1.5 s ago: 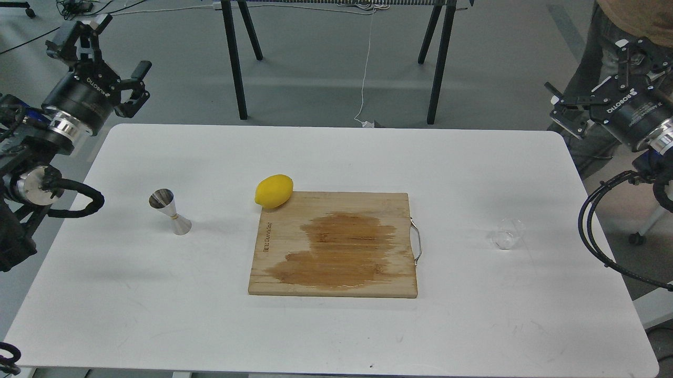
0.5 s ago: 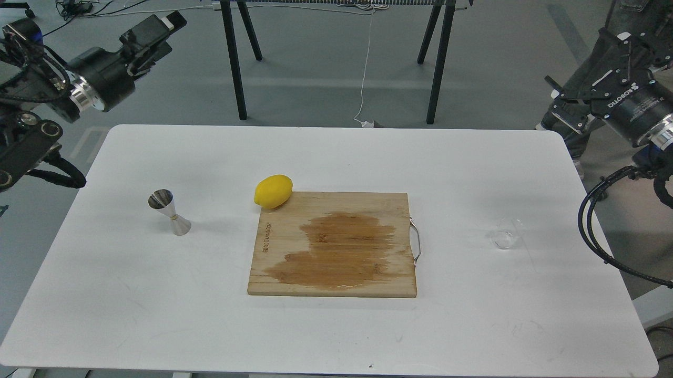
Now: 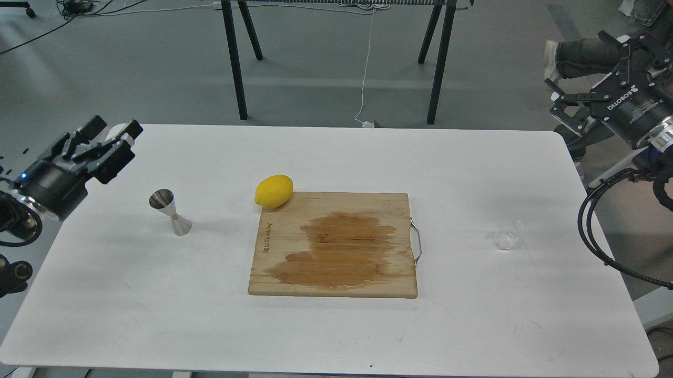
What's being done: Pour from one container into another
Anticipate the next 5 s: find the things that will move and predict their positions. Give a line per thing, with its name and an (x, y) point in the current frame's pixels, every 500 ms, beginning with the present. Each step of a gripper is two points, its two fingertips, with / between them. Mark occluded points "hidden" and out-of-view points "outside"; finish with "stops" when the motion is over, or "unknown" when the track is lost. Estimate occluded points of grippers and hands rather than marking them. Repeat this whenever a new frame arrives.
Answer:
steel jigger: (169, 212) (169, 212) (169, 212) (169, 212) (169, 212) (169, 212) (207, 152) (244, 90) (351, 158) (357, 209) (345, 221)
robot's left gripper: (131, 150)/(96, 147) (142, 244)/(107, 242) (165, 257)/(131, 258) (179, 245)/(146, 246) (188, 231)/(155, 233) (182, 229)/(161, 230) (173, 225)/(171, 225) (230, 111)/(227, 111) (369, 173)/(367, 171) (361, 228)/(359, 226) (351, 235)/(347, 231)
robot's right gripper: (579, 41)/(532, 82) (578, 47)/(532, 88) (583, 44)/(537, 86) (584, 43)/(537, 85) (587, 43)/(540, 84) (588, 44)/(540, 86) (587, 48)/(540, 89) (603, 58)/(556, 97) (605, 70)/(559, 107) (598, 69)/(554, 107) (597, 71)/(552, 108)

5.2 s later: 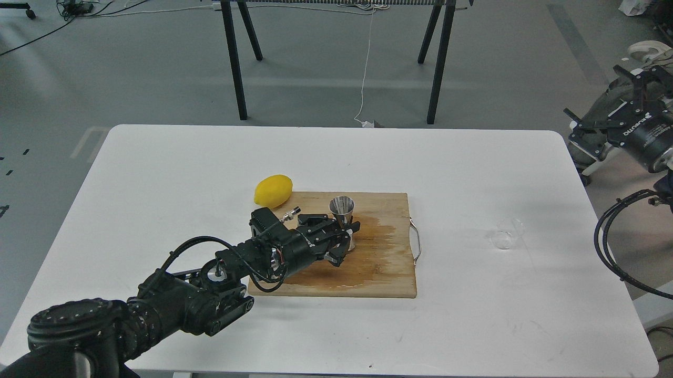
robot's left gripper: (349, 238)/(345, 234) (351, 241)/(343, 234) (358, 253)/(331, 230) (348, 262)/(321, 239) (302, 243)/(276, 222) (183, 101)/(164, 117) (90, 67)/(112, 110) (99, 83)/(121, 124) (111, 90)/(132, 130) (112, 102)/(132, 141) (113, 103)/(133, 143)
robot's right gripper: (593, 75)/(550, 113) (569, 108)/(533, 145) (570, 105)/(534, 143) (570, 104)/(533, 142) (569, 101)/(532, 139) (542, 73)/(506, 115) (532, 18)/(484, 54) (650, 161)/(602, 160) (586, 240)/(543, 247) (535, 243)/(497, 253) (515, 232)/(479, 241)

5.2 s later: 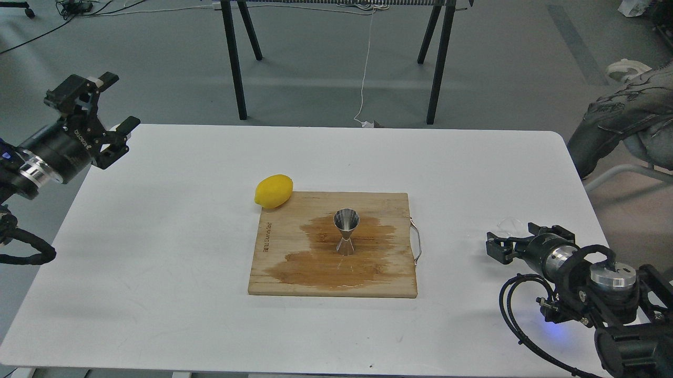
small clear glass cup: (508, 234) (506, 233) (503, 230) (472, 164) (393, 145) (358, 173) (356, 189) (356, 192) (356, 191) (347, 189) (339, 184)
robot's left gripper: (113, 103)/(133, 143) (113, 103)/(133, 143) (112, 104)/(132, 143) (112, 106)/(132, 145) (126, 109)/(145, 148) (126, 113)/(145, 151) (126, 115)/(145, 154) stops
robot's right gripper: (514, 228)/(478, 237) (500, 228)/(476, 234) (494, 223)/(478, 227) (464, 161)/(450, 170) (364, 121)/(358, 140) (332, 171)/(338, 189) (337, 183)/(346, 198) (336, 188)/(346, 202) (336, 187)/(347, 199) (329, 189)/(340, 201) (318, 185)/(330, 195)

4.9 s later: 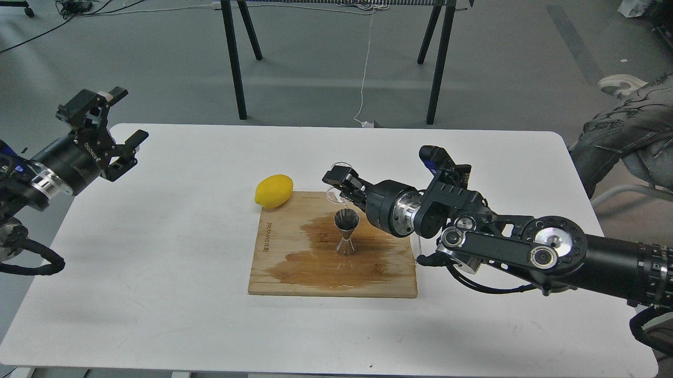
small clear glass cup: (340, 184) (336, 186) (360, 178) (426, 159) (493, 139) (525, 206) (520, 226) stops
robot's right gripper: (319, 186)/(331, 196) (313, 193)/(326, 201) (312, 196)/(326, 201) (317, 158)/(330, 167) (463, 109)/(447, 121) (519, 214)/(502, 217) (510, 222)/(491, 226) (510, 221)/(487, 226) (518, 226)/(487, 232) (513, 223)/(489, 228) (503, 220)/(492, 223)

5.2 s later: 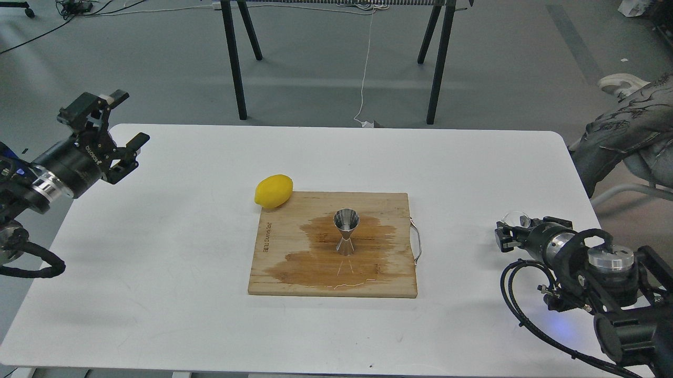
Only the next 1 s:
robot's right gripper: (510, 221)/(485, 227) (517, 220)/(480, 230) (509, 160)/(470, 173)

